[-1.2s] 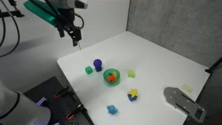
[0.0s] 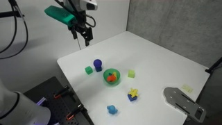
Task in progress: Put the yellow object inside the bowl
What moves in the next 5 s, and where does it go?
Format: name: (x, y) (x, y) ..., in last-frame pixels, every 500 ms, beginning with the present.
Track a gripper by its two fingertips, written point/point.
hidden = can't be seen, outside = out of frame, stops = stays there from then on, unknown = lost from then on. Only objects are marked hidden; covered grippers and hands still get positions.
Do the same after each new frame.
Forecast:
gripper: (87, 46)/(76, 40) (102, 55)/(93, 48) (114, 68)/(106, 60) (124, 78)/(116, 71) (131, 89)/(124, 80) (132, 90)/(125, 81) (133, 92)/(127, 83) (134, 94)/(128, 84) (135, 95)/(130, 86) (135, 96)/(131, 89) (136, 92)/(133, 88)

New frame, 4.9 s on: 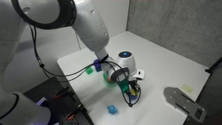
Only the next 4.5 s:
yellow star-shaped toy: (133, 92) (127, 85) (121, 77) (116, 70) (116, 70) stops
gripper: (136, 93)/(133, 89) (135, 84)/(132, 81) (126, 73)/(123, 71) (118, 71)/(115, 69) (115, 73)/(112, 70) (118, 72)/(112, 67) (119, 70)/(113, 64) (122, 63)/(115, 57) (120, 52)/(110, 45) (117, 39)/(106, 32)

